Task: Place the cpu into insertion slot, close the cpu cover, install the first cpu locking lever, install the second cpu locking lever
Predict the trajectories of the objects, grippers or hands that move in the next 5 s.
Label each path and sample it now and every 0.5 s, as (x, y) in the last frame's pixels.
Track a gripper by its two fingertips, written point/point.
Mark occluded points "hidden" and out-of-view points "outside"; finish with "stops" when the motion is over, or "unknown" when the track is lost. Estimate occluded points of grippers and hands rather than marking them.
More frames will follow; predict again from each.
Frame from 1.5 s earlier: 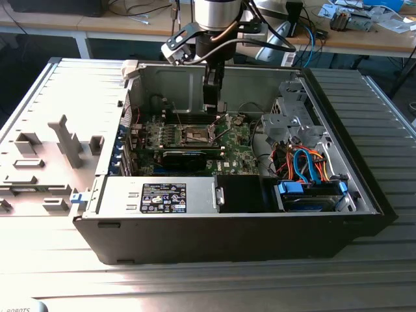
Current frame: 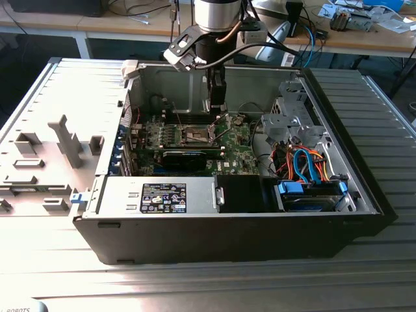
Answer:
square CPU chip: (214, 107) (212, 107) (211, 107) (210, 107) (209, 107) (207, 109) (205, 109) stops
gripper: (215, 114)/(213, 101) (213, 114)/(211, 102) (211, 114)/(210, 102) (210, 115)/(209, 102) (210, 115)/(208, 103) (208, 116)/(206, 103) (205, 117)/(204, 104) stops

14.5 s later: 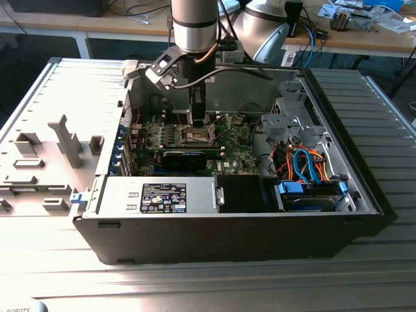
square CPU chip: (198, 119) (198, 120) (198, 121) (198, 122) (198, 123) (198, 124) (198, 125) stops
gripper: (198, 126)/(197, 114) (198, 127)/(197, 114) (198, 128)/(197, 115) (198, 129)/(197, 116) (198, 130)/(197, 118) (198, 131)/(197, 119) (198, 132)/(197, 120) stops

